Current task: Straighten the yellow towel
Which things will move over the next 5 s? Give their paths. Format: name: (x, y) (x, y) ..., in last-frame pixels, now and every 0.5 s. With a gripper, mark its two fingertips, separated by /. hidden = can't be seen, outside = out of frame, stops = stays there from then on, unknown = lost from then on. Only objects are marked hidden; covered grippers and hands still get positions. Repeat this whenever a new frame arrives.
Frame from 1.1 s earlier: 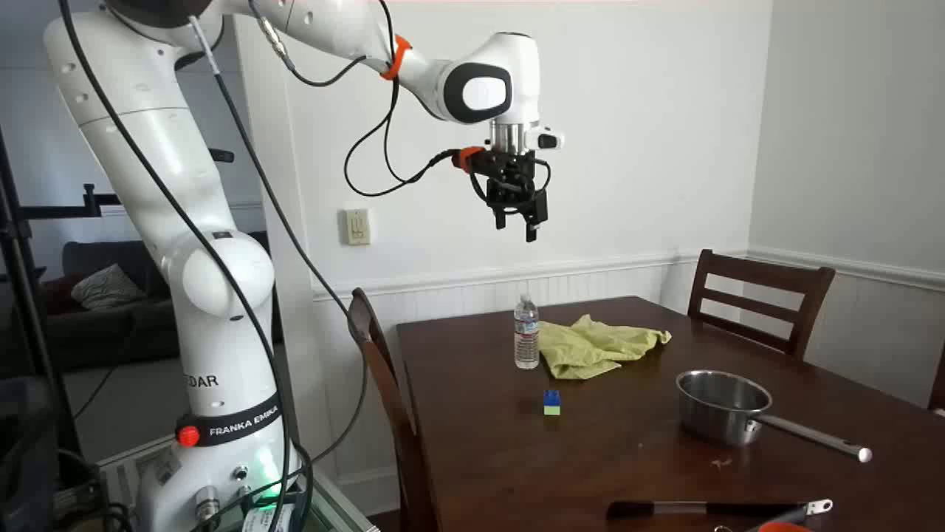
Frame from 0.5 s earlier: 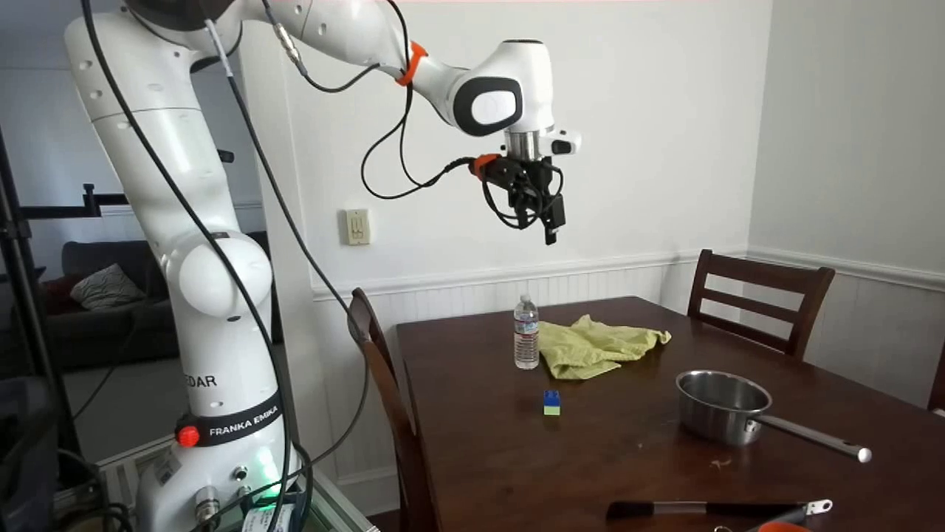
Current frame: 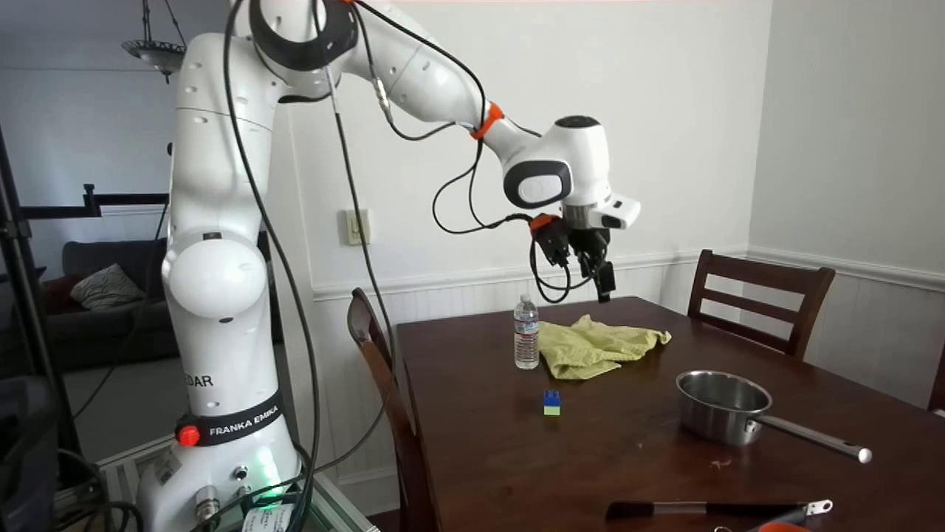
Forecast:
yellow towel: (596, 347) (596, 347) (596, 347) (596, 347) (596, 347) (596, 347) (596, 347) (596, 347) (598, 338) (604, 316) (611, 294)
gripper: (603, 300)/(588, 277) (629, 337)/(619, 311) (603, 368)/(607, 343) (570, 377)/(581, 359) (574, 373)/(592, 355) (575, 377)/(595, 365) (565, 379)/(580, 371) (566, 379)/(571, 376) (574, 343)/(575, 343) (604, 254)/(604, 253) (618, 234)/(619, 234)

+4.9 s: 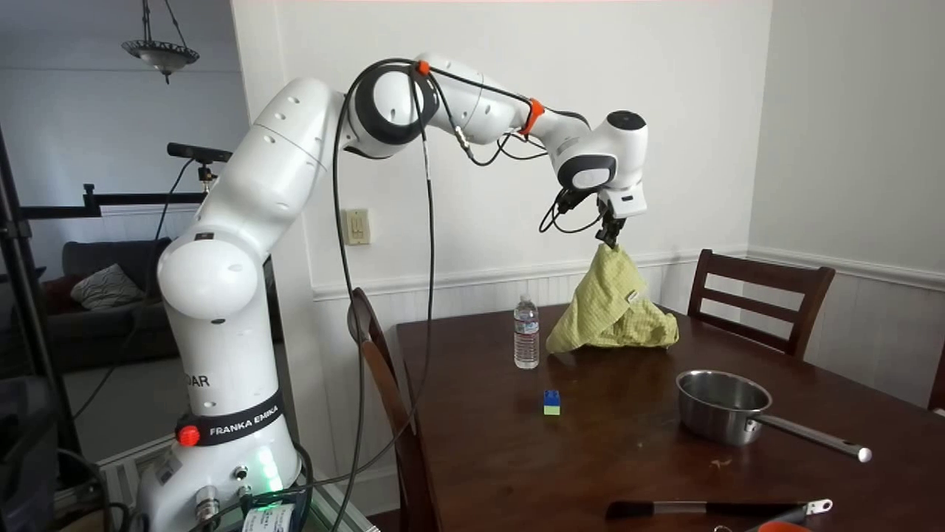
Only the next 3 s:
yellow towel: (611, 304) (611, 266) (597, 252) (600, 271) (669, 306) (692, 334) (694, 357)
gripper: (610, 248)/(611, 247) (618, 178)/(618, 177) (604, 171)/(604, 170) (614, 186)/(614, 185) (688, 234)/(688, 233) (724, 247)/(729, 238) (667, 240)/(679, 216)

